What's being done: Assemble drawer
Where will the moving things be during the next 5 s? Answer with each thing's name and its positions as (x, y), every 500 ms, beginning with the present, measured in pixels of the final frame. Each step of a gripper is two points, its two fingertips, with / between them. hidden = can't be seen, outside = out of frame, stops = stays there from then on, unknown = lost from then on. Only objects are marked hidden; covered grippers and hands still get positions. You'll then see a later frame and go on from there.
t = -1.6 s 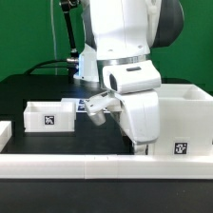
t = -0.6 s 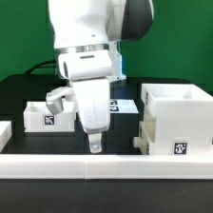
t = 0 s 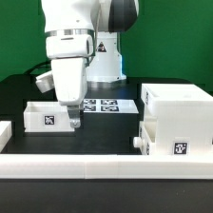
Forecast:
white drawer with knob: (50, 117) (50, 117) (50, 117) (50, 117) (50, 117) (50, 117) (50, 117) (50, 117) (50, 117) (50, 117) (55, 115)
gripper: (76, 126)/(78, 120) (73, 126)/(80, 119) (55, 119)/(76, 115) (50, 117)/(79, 113) (45, 107)/(76, 105) (54, 105)/(83, 102) (60, 106)/(90, 104) (55, 106)/(85, 105) (55, 112)/(84, 111) (57, 118)/(85, 117) (65, 118)/(76, 118)

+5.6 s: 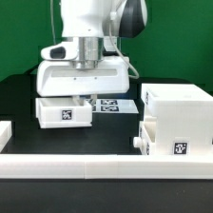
white drawer with knob: (64, 112) (75, 107) (85, 105) (92, 110) (101, 113) (110, 115) (116, 117) (122, 118) (120, 120) stops
gripper: (79, 115)/(81, 115) (100, 103)/(102, 103) (100, 103)/(102, 103) (97, 108)/(98, 108) (95, 108)/(95, 108) (101, 112)/(101, 112) (102, 114)/(102, 113) (109, 113)/(109, 113) (109, 115)/(109, 115) (107, 116)/(107, 115) (109, 116)/(109, 115)

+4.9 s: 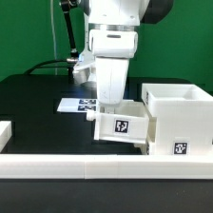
white drawer with knob: (120, 121) (120, 117) (120, 117) (124, 117) (126, 117) (126, 118) (126, 119) (126, 120) (127, 120) stops
gripper: (109, 116)/(109, 115) (110, 113)/(110, 112) (109, 111)/(109, 111) (110, 111)/(110, 111) (111, 112)/(111, 111) (110, 113)/(110, 113) (112, 114)/(112, 113) (112, 115)/(112, 115) (115, 115)/(115, 115) stops

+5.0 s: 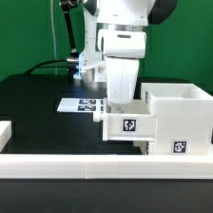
gripper: (115, 116)/(115, 115) (113, 116)/(112, 115) (113, 116)/(113, 116) (111, 116)/(110, 116) (114, 116)/(113, 116) (113, 117)/(113, 116) (117, 117)/(117, 116) (118, 118)/(117, 116) (121, 112)/(117, 102) (103, 93)/(100, 83) (81, 112)/(77, 99)

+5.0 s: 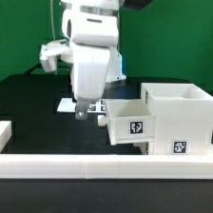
white drawer with knob: (132, 122) (132, 122) (132, 122) (132, 122) (132, 122) (133, 122) (137, 122) (144, 122) (148, 122) (149, 122) (153, 122)
gripper: (81, 112)/(77, 99) (80, 128)/(76, 113) (76, 131)/(72, 115) (67, 131)/(65, 115) (68, 130)/(66, 123) (89, 134)/(86, 126) (107, 135)/(102, 126) (113, 134)/(107, 125) (123, 133)/(116, 123) (122, 134)/(115, 124) (120, 137)/(114, 125)

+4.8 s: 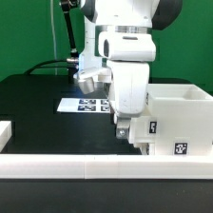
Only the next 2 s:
white drawer with knob: (150, 122) (158, 122) (166, 122) (173, 120) (183, 117)
white drawer cabinet: (178, 120) (178, 120) (177, 120) (182, 119) (189, 116)
white drawer with knob: (169, 142) (169, 142) (168, 142) (170, 139) (174, 135)
gripper: (121, 135)/(115, 124) (129, 136)/(123, 125) (138, 134)/(130, 122) (131, 134)/(123, 121) (148, 130)/(141, 117)

